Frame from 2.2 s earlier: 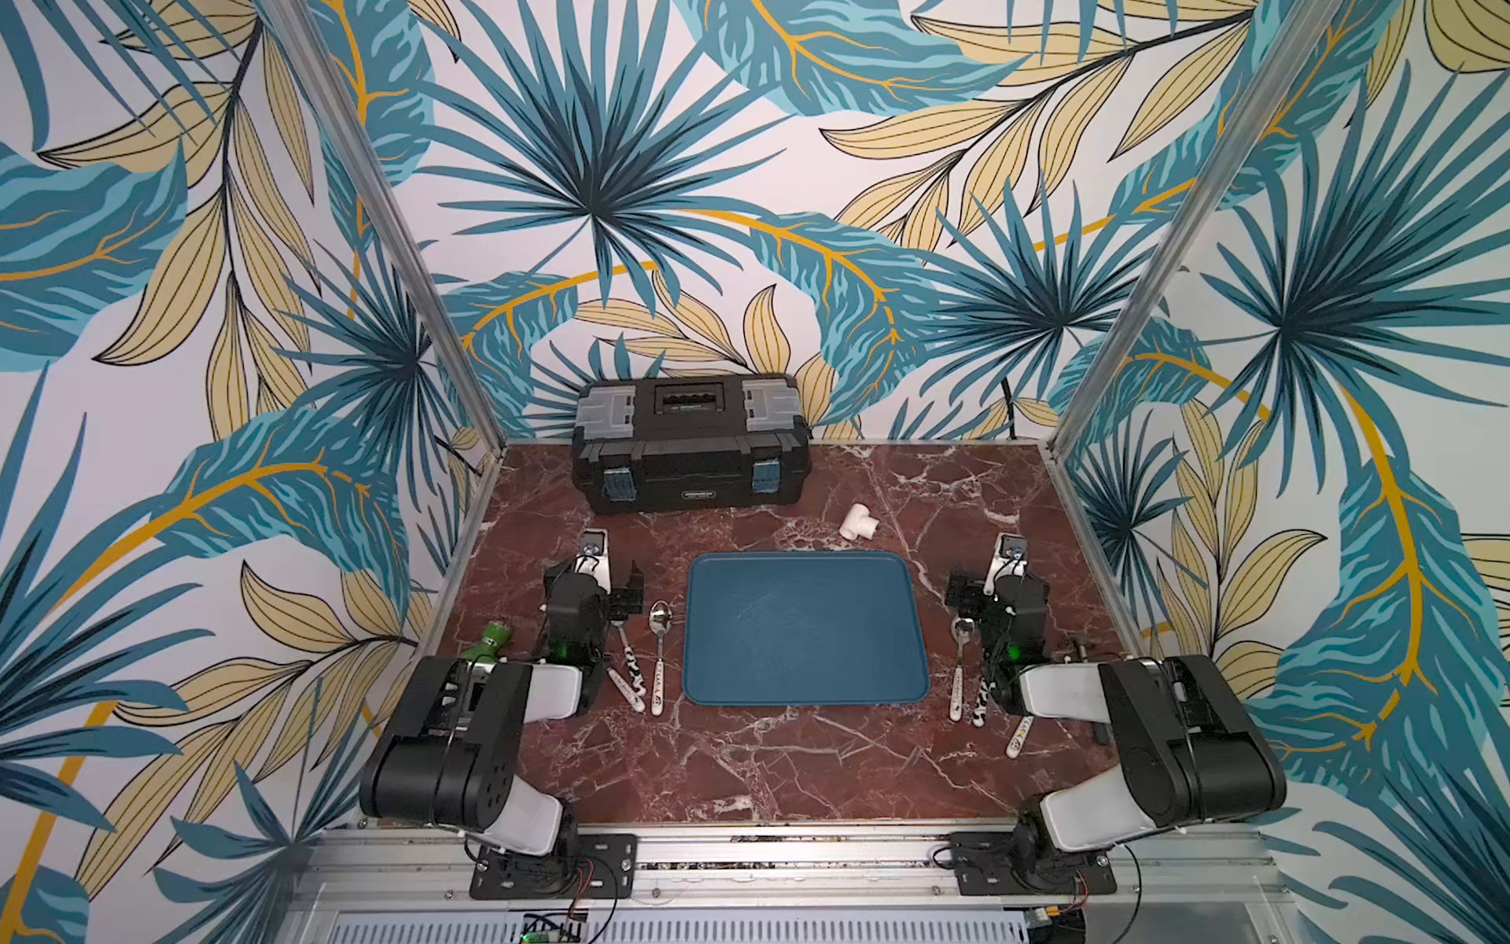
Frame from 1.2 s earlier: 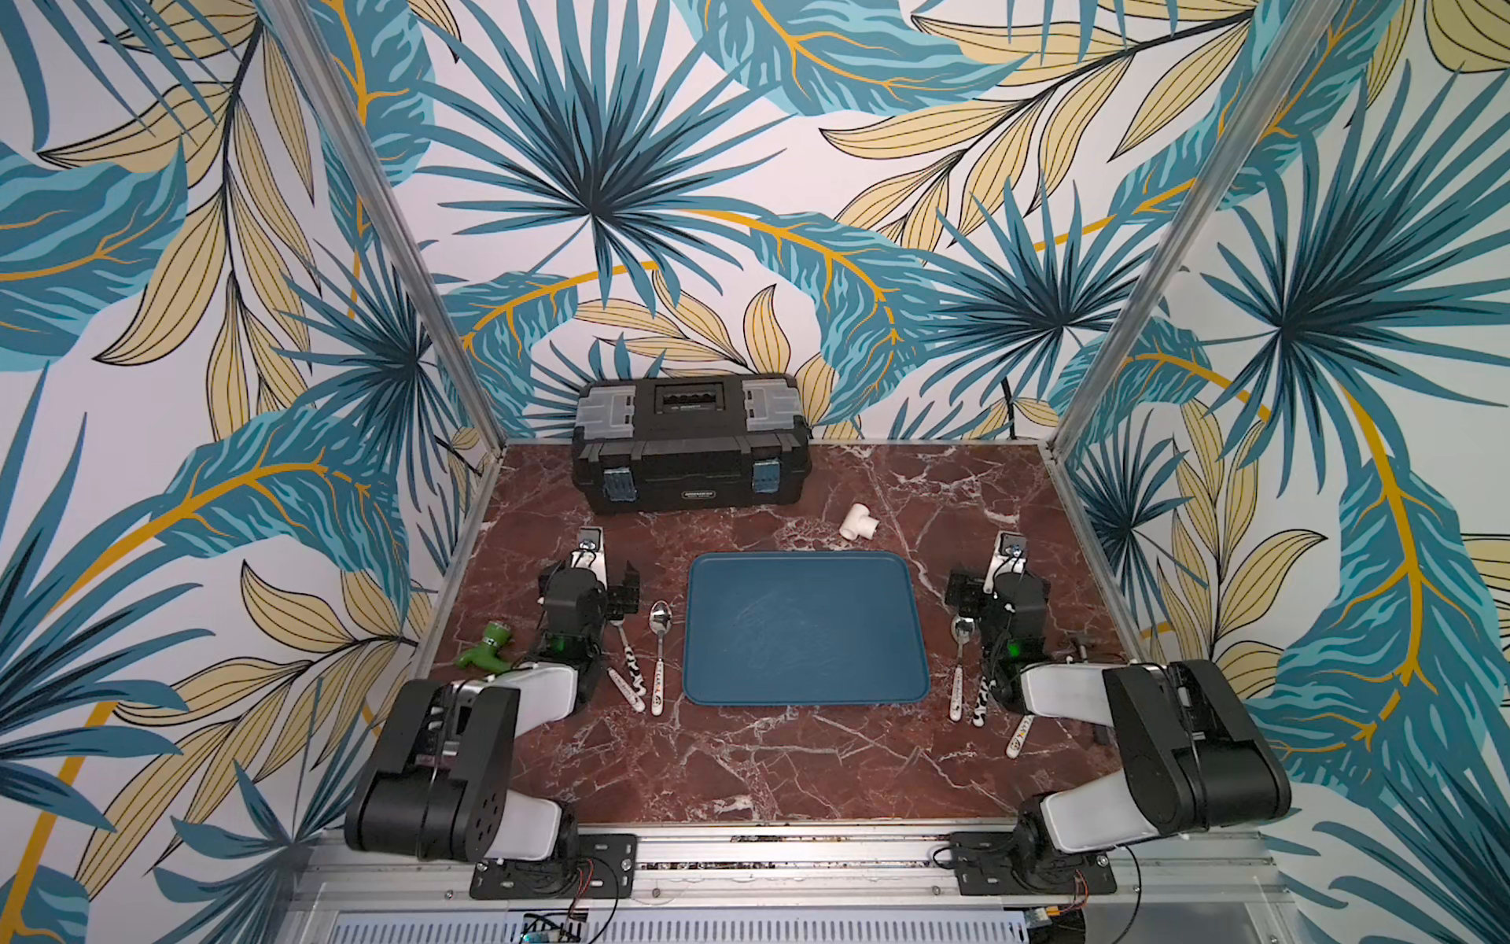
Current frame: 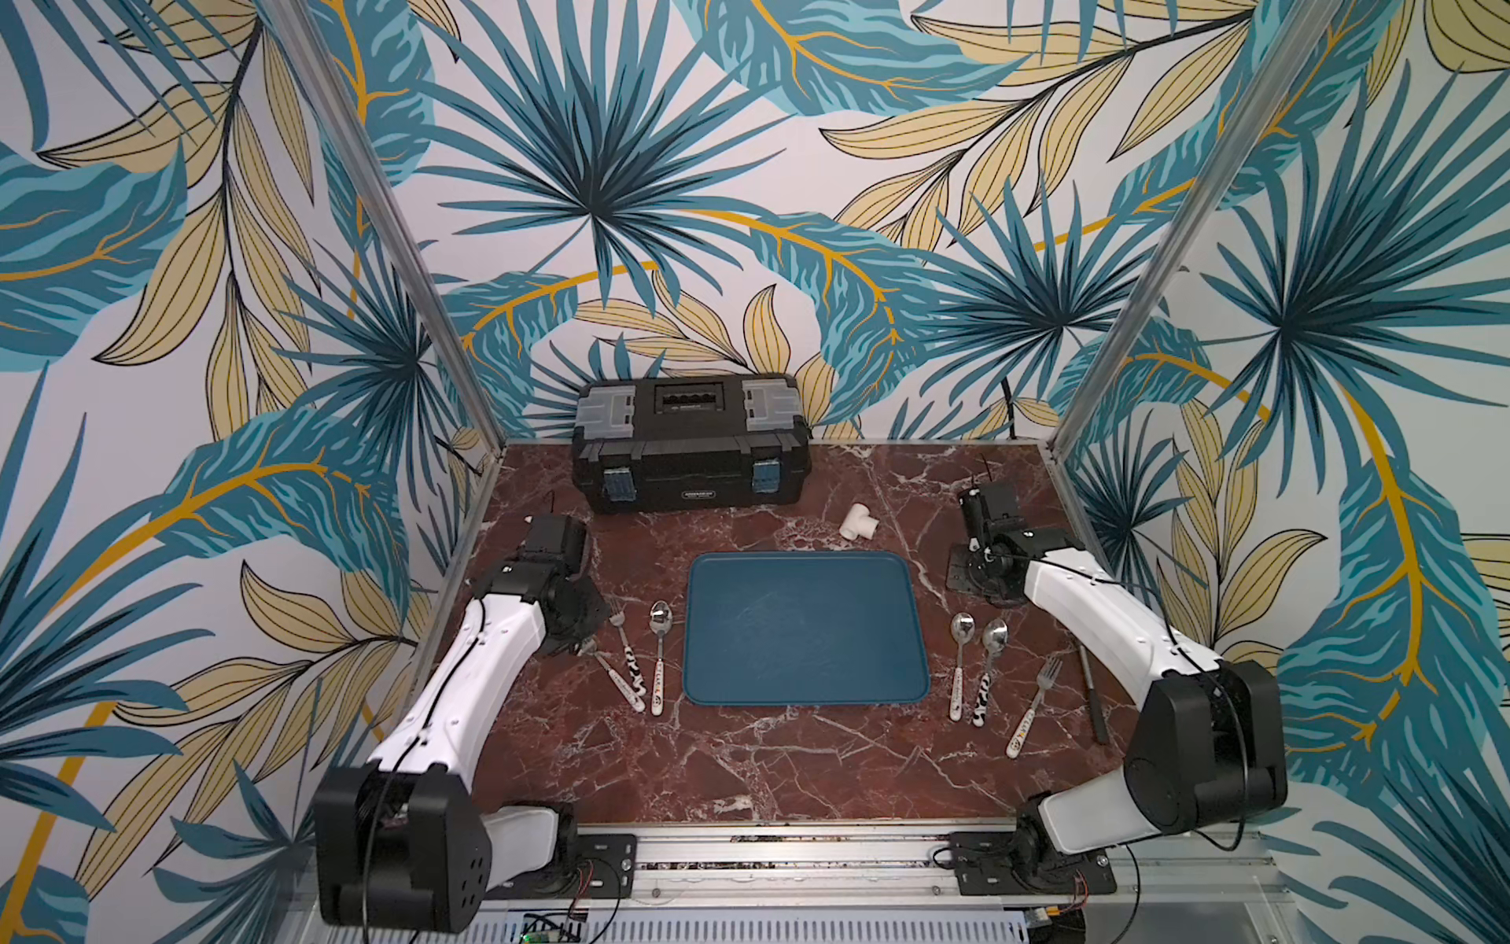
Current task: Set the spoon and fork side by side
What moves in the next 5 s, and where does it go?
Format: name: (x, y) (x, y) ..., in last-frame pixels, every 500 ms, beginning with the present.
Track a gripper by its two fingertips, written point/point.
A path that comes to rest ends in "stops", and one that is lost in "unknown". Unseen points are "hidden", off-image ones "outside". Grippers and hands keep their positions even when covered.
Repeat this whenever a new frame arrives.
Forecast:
fork with black-and-white handle: (628, 651) (628, 651) (628, 651) (629, 645) (635, 614) (669, 619) (693, 631) (713, 640) stops
robot's left gripper: (578, 628)/(585, 624) (614, 662)/(640, 647) (627, 676)/(646, 665) (629, 674)/(637, 670) (638, 635)/(647, 632) (711, 651)/(720, 650) (713, 657)/(721, 656) (711, 661)/(724, 660) (706, 658)/(731, 656) (684, 580)/(719, 575) (692, 598)/(725, 593)
robot's right gripper: (973, 578)/(974, 578) (955, 585)/(974, 588) (956, 584)/(972, 586) (958, 583)/(970, 585) (959, 582)/(970, 584) (959, 582)/(970, 584) (960, 583)/(970, 585) (957, 583)/(973, 586) (955, 583)/(975, 586) (967, 626)/(987, 632) (984, 682)/(1008, 691)

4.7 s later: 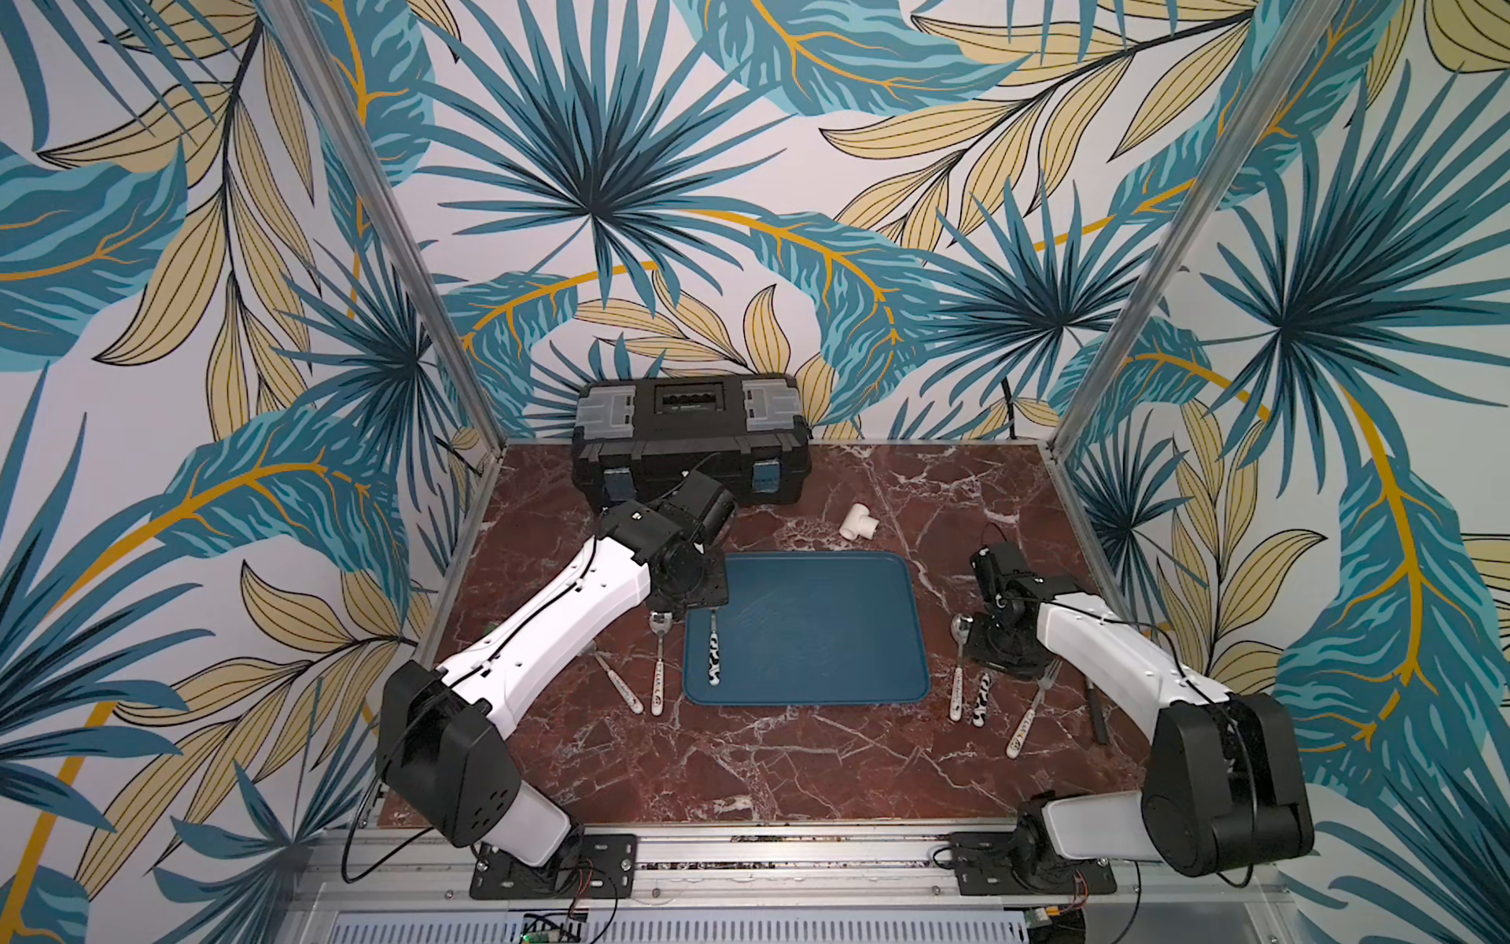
spoon with black-and-white handle: (989, 670) (989, 670) (989, 669) (992, 650) (904, 629) (777, 617) (745, 627) (739, 634) stops
robot's left gripper: (685, 598)/(719, 593) (694, 601)/(726, 597) (694, 607)/(726, 602) (694, 607)/(726, 603) (690, 604)/(722, 599) (667, 607)/(699, 600) (663, 613)/(695, 604) stops
robot's right gripper: (985, 659)/(1009, 667) (978, 679)/(1001, 689) (978, 692)/(987, 696) (984, 686)/(991, 690) (922, 632)/(930, 633) (766, 635)/(773, 635) (742, 649)/(749, 649) (734, 653)/(741, 653) stops

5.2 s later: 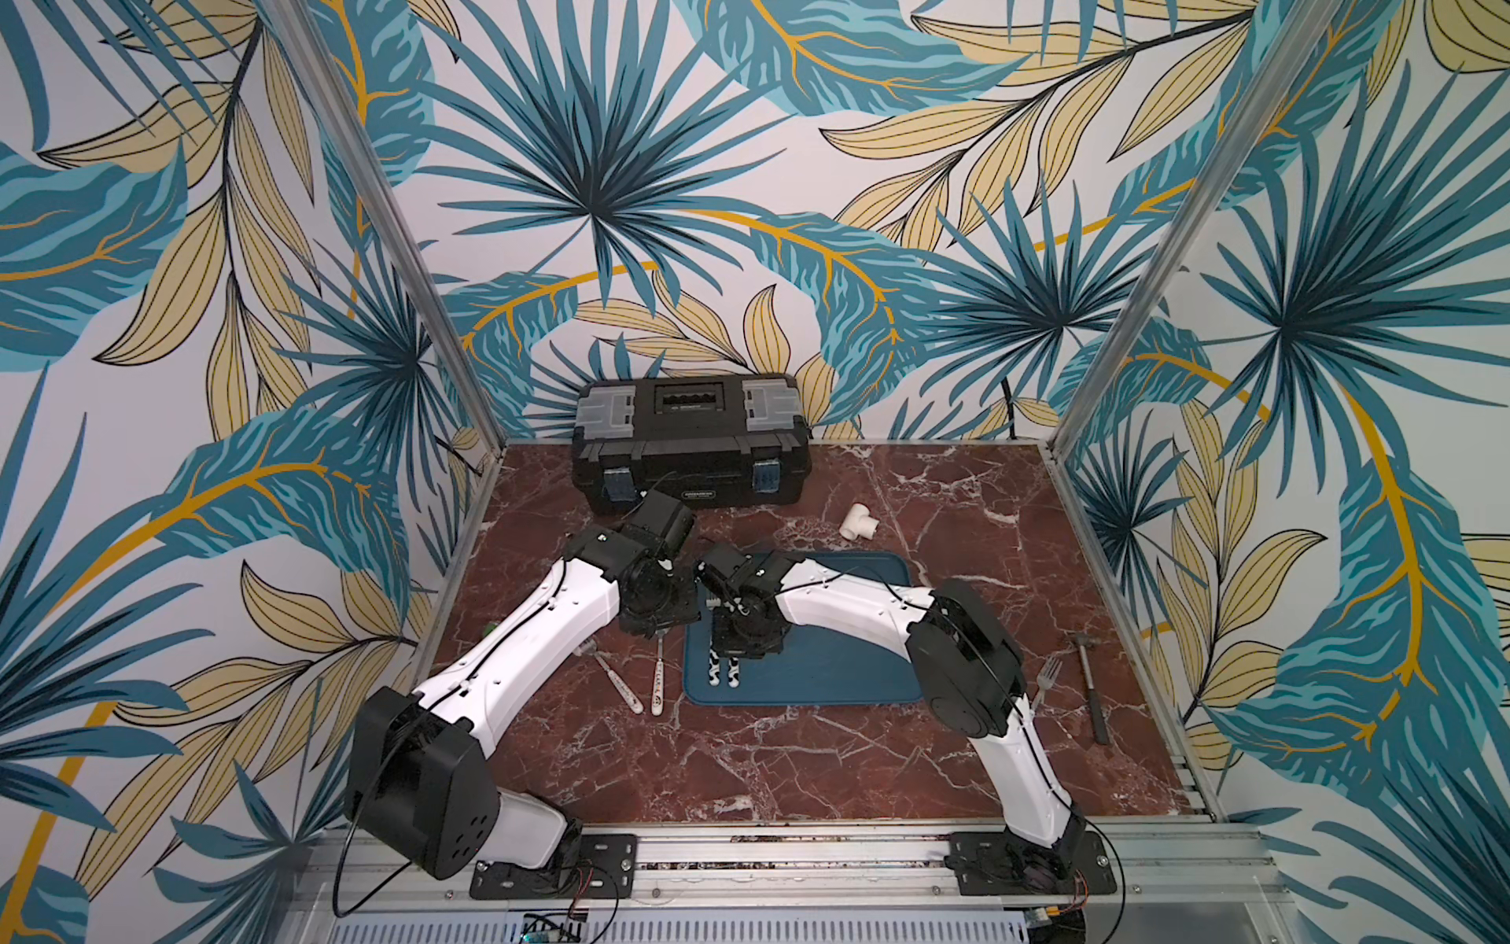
robot's left gripper: (661, 619)/(693, 612) (662, 619)/(694, 612) (661, 622)/(693, 615) (660, 623)/(692, 615) (655, 619)/(688, 611) (649, 645)/(668, 637) (639, 655)/(639, 655) (620, 686)/(628, 680) (613, 693)/(635, 674) (614, 696)/(630, 683) (616, 693)/(623, 688)
robot's right gripper: (730, 652)/(737, 653) (732, 651)/(739, 651) (727, 652)/(742, 652) (726, 650)/(743, 650) (722, 644)/(740, 643) (812, 586)/(818, 586) (977, 626)/(978, 627) (958, 643)/(978, 650) (951, 644)/(973, 651) stops

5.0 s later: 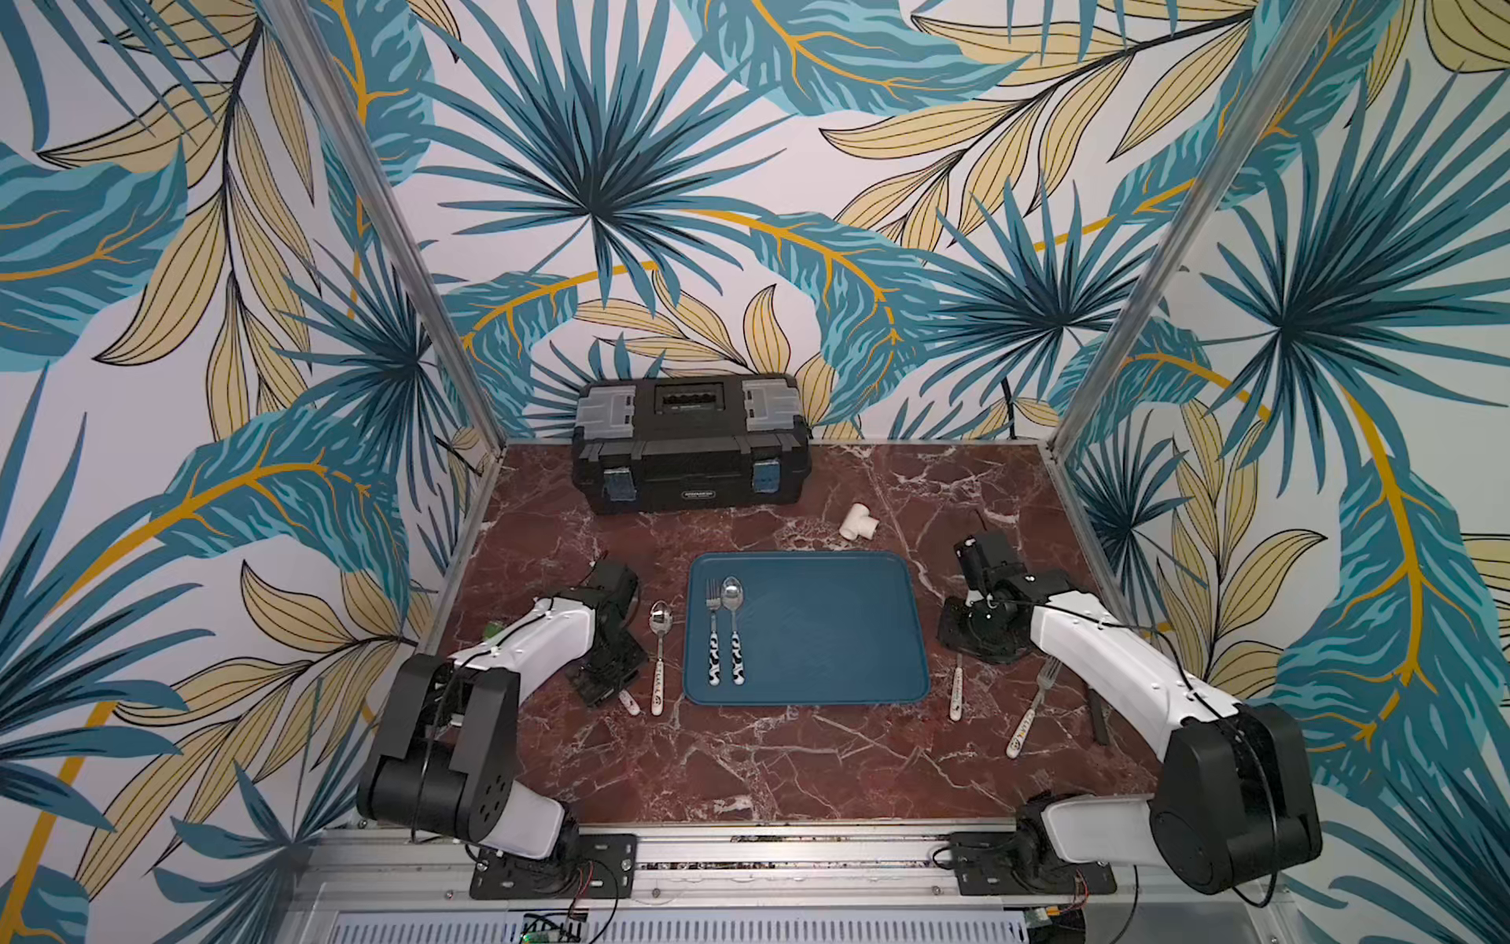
fork with white handle: (606, 670) (661, 656) (759, 640) (782, 632) stops
spoon with white handle: (960, 666) (960, 666) (960, 666) (960, 666) (960, 666) (960, 666) (960, 666) (961, 655) (962, 642) (903, 634) (828, 628)
robot's left gripper: (616, 693)/(623, 688) (702, 622)/(709, 620) (780, 660)/(788, 660) (782, 656)/(790, 655) (784, 653)/(797, 652) (774, 653)/(804, 651) (764, 594)/(800, 591) (699, 611)/(735, 604) (690, 605)/(725, 598) (663, 616)/(696, 608) (657, 622)/(691, 613)
robot's right gripper: (945, 640)/(967, 647) (945, 639)/(966, 646) (953, 639)/(975, 647) (955, 651)/(977, 659) (954, 653)/(979, 661) (952, 652)/(981, 662) (951, 669)/(982, 679) (953, 685)/(962, 688) (959, 671)/(966, 673) (875, 646)/(882, 646) (828, 647)/(834, 647)

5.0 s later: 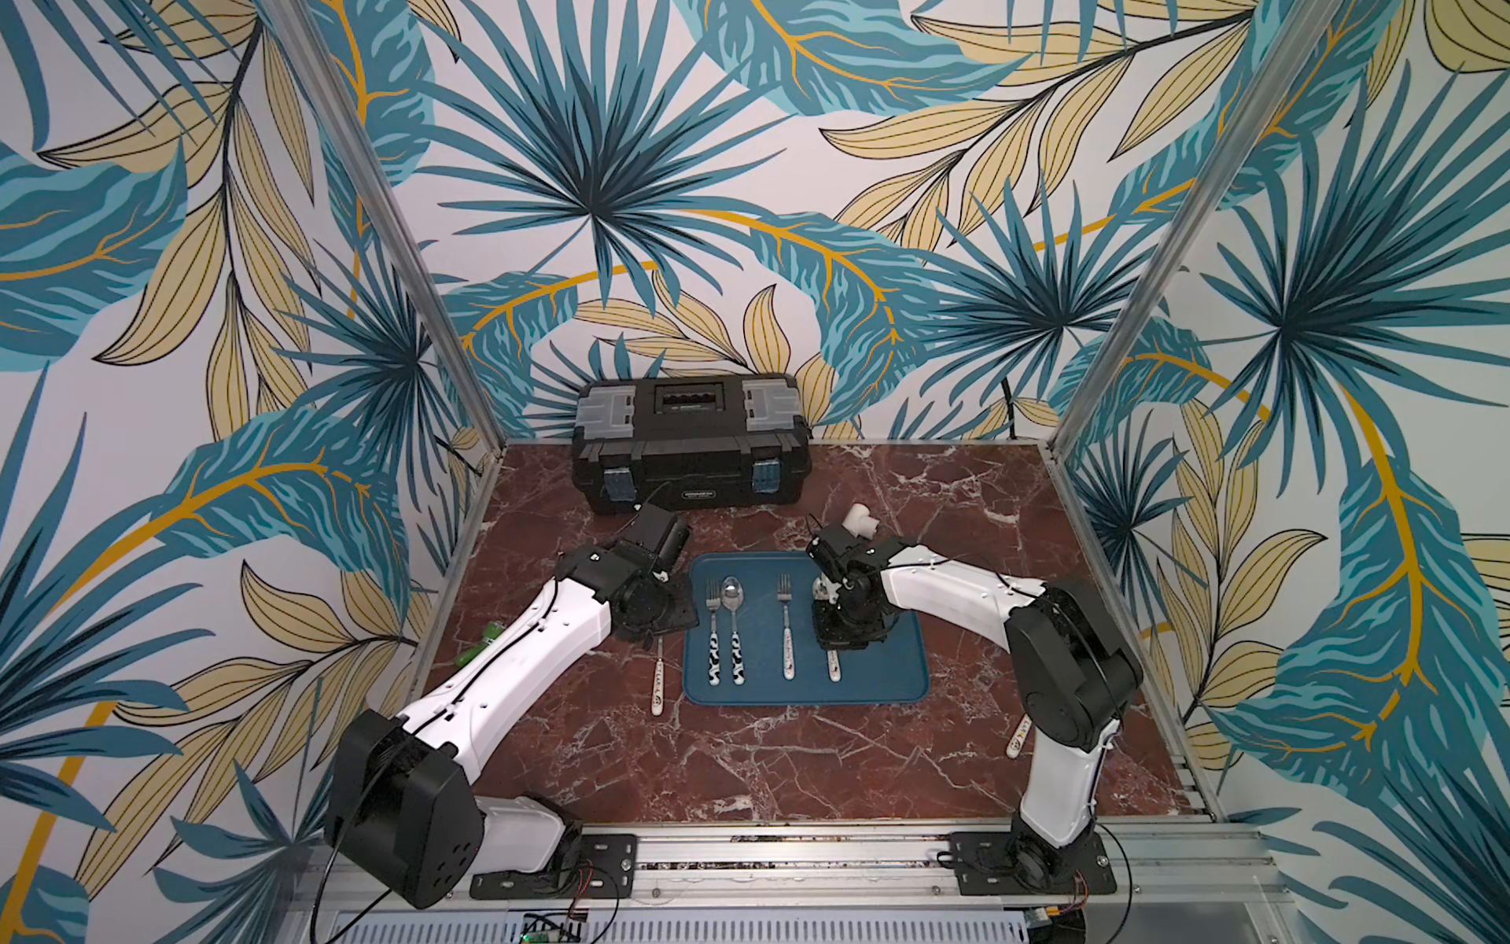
fork with cream patterned handle: (1033, 706) (1033, 706) (1033, 706) (1033, 706) (1033, 706) (1033, 706) (1033, 706) (1033, 706) (973, 673) (912, 640) (872, 622)
robot's left gripper: (657, 622)/(691, 613) (660, 623)/(693, 614) (660, 622)/(695, 614) (655, 631)/(691, 622) (639, 671)/(669, 664) (641, 682)/(670, 673) (634, 661)/(665, 650) (634, 655)/(667, 644) (638, 643)/(670, 632) (646, 645)/(677, 633) (646, 660)/(677, 647)
robot's right gripper: (828, 647)/(834, 647) (813, 642)/(819, 642) (806, 645)/(818, 645) (800, 643)/(820, 644) (826, 574)/(852, 576) (974, 617)/(1005, 626) (1014, 682)/(1049, 708) (1010, 717)/(1033, 739) (1010, 723)/(1015, 729) (927, 651)/(933, 653) (862, 654)/(868, 654)

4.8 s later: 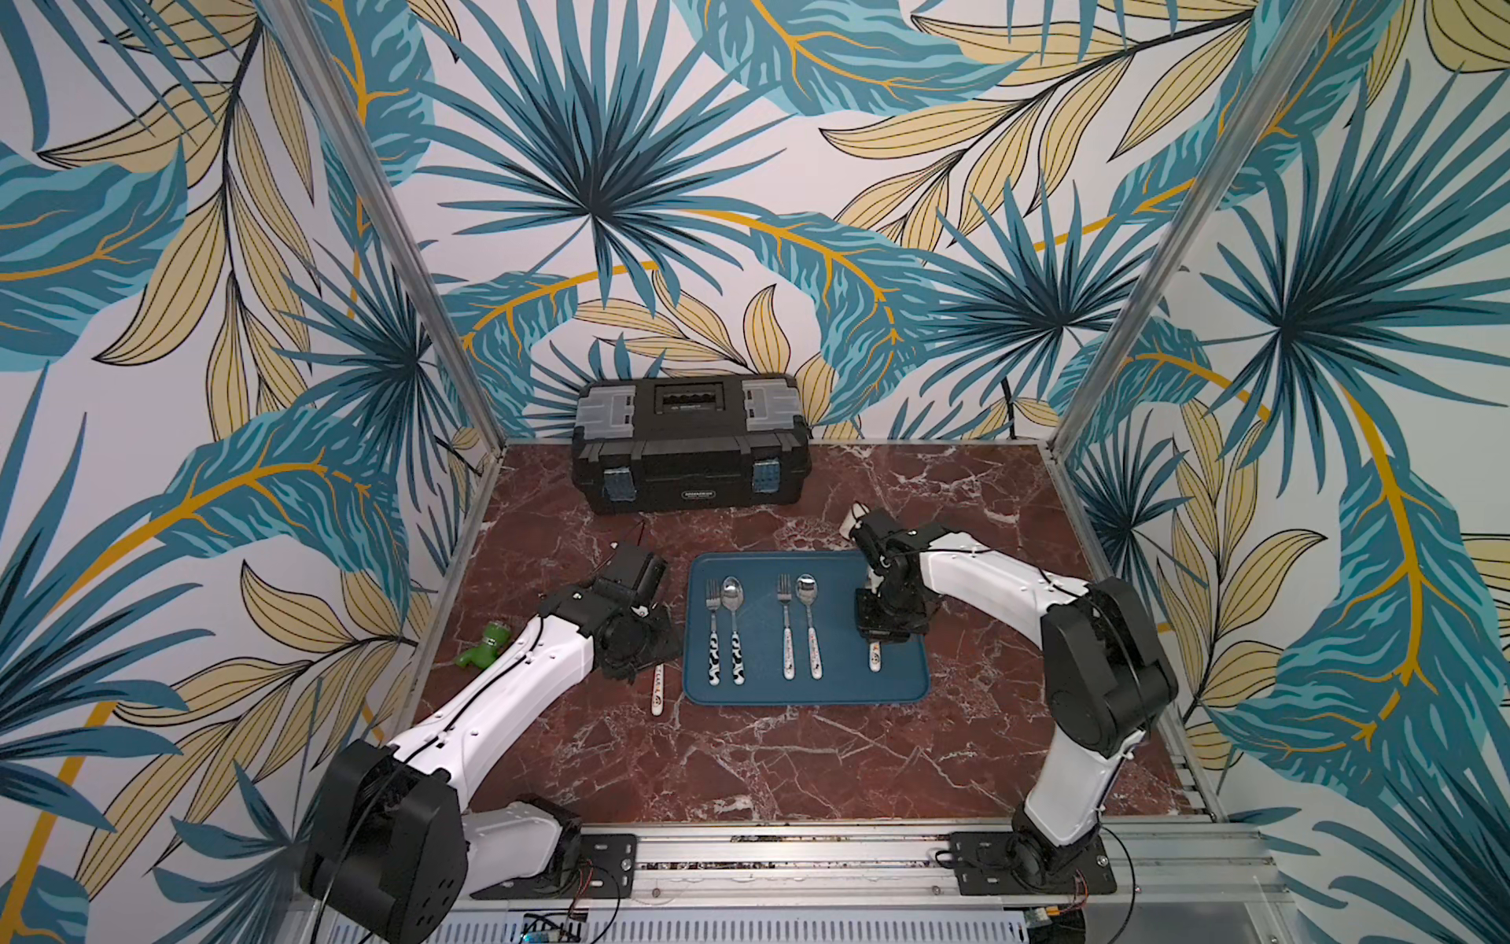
spoon with cream patterned handle: (658, 656) (658, 656) (658, 656) (658, 656) (658, 656) (658, 656) (658, 656) (656, 656) (646, 658) (749, 616) (848, 612)
robot's left gripper: (645, 658)/(676, 646) (646, 661)/(677, 649) (646, 662)/(677, 650) (646, 662)/(678, 650) (647, 663)/(678, 651) (644, 668)/(675, 657) (638, 675)/(667, 664) (646, 679)/(665, 671) (648, 676)/(654, 673) (701, 624)/(708, 622) (873, 628)/(880, 628)
robot's right gripper: (872, 641)/(879, 641) (860, 652)/(866, 652) (855, 651)/(861, 651) (853, 650)/(859, 650) (847, 650)/(862, 650) (840, 639)/(864, 639) (851, 594)/(878, 595) (875, 609)/(902, 612) (880, 600)/(905, 603) (944, 607)/(951, 609) (1006, 620)/(1014, 624)

